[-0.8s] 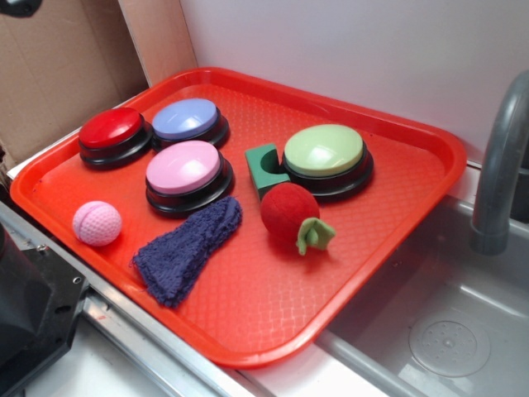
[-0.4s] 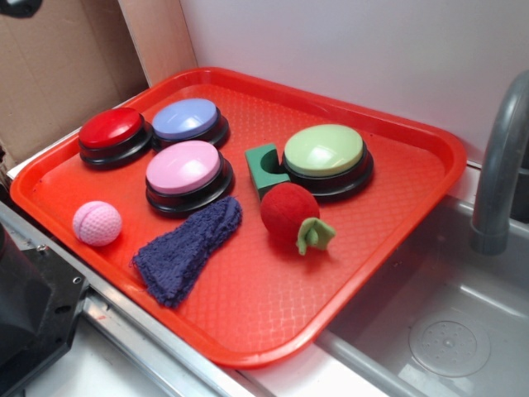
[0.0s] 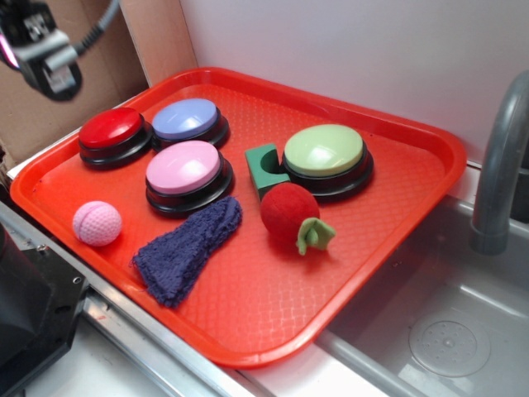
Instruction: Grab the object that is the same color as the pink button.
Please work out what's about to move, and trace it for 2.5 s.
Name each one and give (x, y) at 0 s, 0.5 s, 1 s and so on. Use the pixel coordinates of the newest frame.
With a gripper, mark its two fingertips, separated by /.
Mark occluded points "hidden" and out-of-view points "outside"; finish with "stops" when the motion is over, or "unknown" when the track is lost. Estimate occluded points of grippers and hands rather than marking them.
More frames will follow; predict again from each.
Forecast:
pink golf ball: (98, 223) (98, 224) (99, 226) (102, 228) (89, 211) (103, 151)
robot's right gripper: (35, 68)/(71, 88) (88, 146)/(118, 179) (87, 186)/(112, 225) (94, 210)/(119, 247) (87, 200)/(106, 220) (100, 128)/(123, 138)

